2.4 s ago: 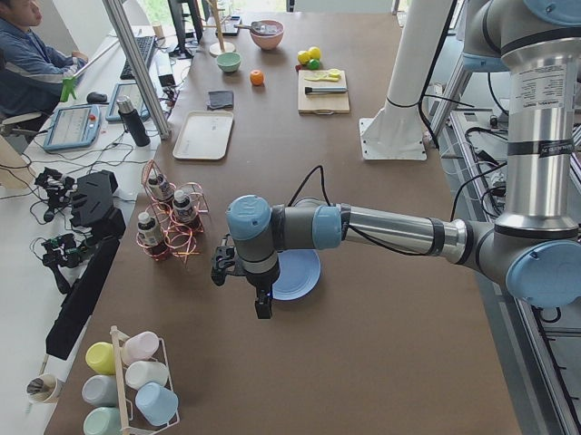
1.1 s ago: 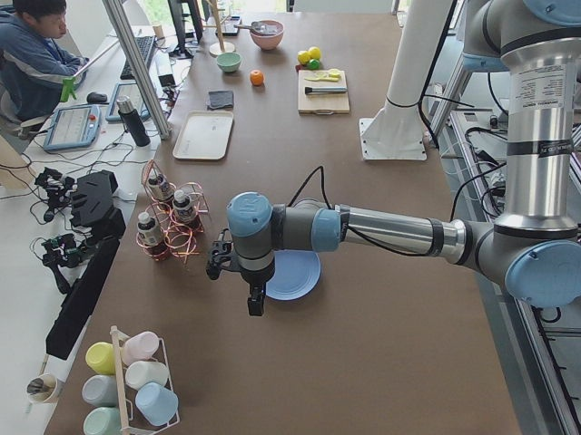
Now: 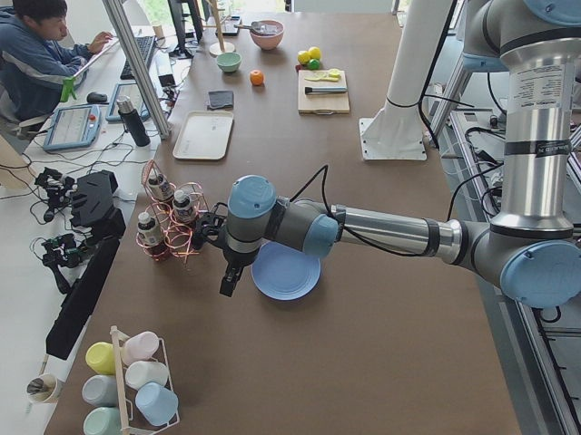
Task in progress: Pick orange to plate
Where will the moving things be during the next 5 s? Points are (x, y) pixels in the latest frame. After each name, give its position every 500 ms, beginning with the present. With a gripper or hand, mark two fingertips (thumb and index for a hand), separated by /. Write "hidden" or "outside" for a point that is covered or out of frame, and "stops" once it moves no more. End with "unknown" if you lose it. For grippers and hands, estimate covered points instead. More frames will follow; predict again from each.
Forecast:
blue plate: (286, 268) (286, 268) (286, 268) (286, 268) (286, 268) (286, 264) (286, 259) (280, 233) (267, 180) (271, 158) (275, 136)
robot's left gripper: (229, 292)/(242, 263) (228, 278)/(244, 252) (244, 304)/(255, 277) (260, 311)/(270, 285) (272, 305)/(277, 292) (276, 299)/(276, 298) (274, 294)/(274, 294) (268, 262)/(269, 262) (260, 207)/(260, 207) (265, 171)/(265, 171) (274, 151)/(274, 150)
robot's right gripper: (284, 6)/outside (278, 12)/(277, 6) (275, 23)/(275, 17) (275, 29)/(275, 23) stops

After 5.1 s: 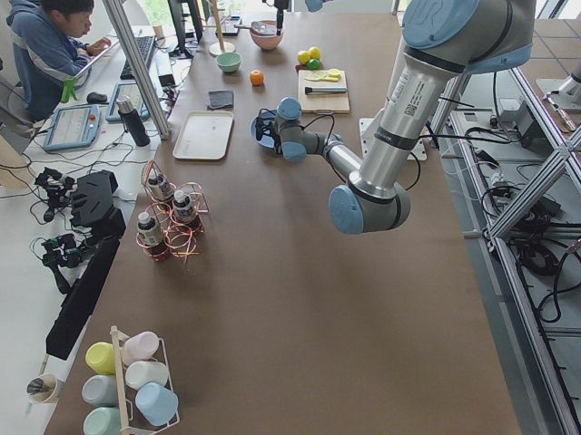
orange: (257, 78) (257, 78) (257, 78) (257, 78) (257, 78) (257, 78) (256, 79) (255, 82) (253, 85) (263, 103) (273, 121)
hand on the left: (104, 45)/(112, 42) (105, 45)/(112, 42) (106, 45)/(113, 42) (106, 45)/(114, 42) (107, 45)/(114, 42) (107, 45)/(115, 42) (107, 45)/(115, 42) (106, 44)/(113, 41) (105, 44)/(112, 40) (102, 42)/(108, 38) (92, 36)/(97, 31)
robot's left gripper: (276, 150)/(276, 150) (278, 151)/(278, 150) (267, 169)/(269, 151) (252, 216)/(259, 193) (247, 258)/(257, 232) (253, 272)/(264, 245) (253, 272)/(264, 245) (253, 272)/(264, 245) (254, 273)/(264, 246) (254, 276)/(264, 249) (255, 278)/(265, 250)
robot's right gripper: (275, 31)/(275, 24) (275, 32)/(275, 25) (271, 35)/(271, 28) (263, 53)/(265, 45) (257, 67)/(259, 57) (252, 73)/(254, 63) (252, 78)/(254, 69) (253, 82)/(255, 73) (249, 85)/(252, 77) (255, 109)/(261, 101) (270, 127)/(276, 118)

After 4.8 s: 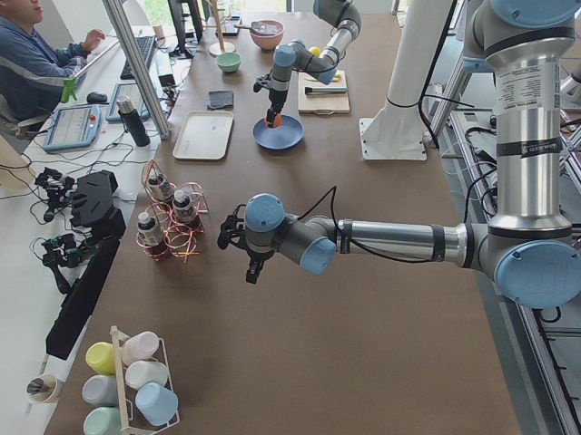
hand on the left: (99, 40)/(105, 35) (75, 27)/(77, 22) (51, 15)/(50, 8) (46, 12)/(44, 5) (46, 12)/(44, 5) (49, 13)/(47, 6) (55, 14)/(52, 8) (83, 34)/(85, 30) (99, 46)/(104, 43) (102, 49)/(109, 46) (104, 52)/(113, 48)
robot's left gripper: (254, 277)/(264, 249) (256, 278)/(266, 251) (256, 279)/(267, 252) (261, 286)/(270, 258) (271, 307)/(279, 277) (268, 324)/(280, 291) (270, 328)/(282, 294) stops
robot's right gripper: (267, 124)/(273, 115) (272, 129)/(278, 121) (270, 130)/(277, 120) (256, 114)/(263, 104) (246, 81)/(251, 72) (255, 52)/(257, 43) (274, 18)/(273, 9) (291, 4)/outside stops

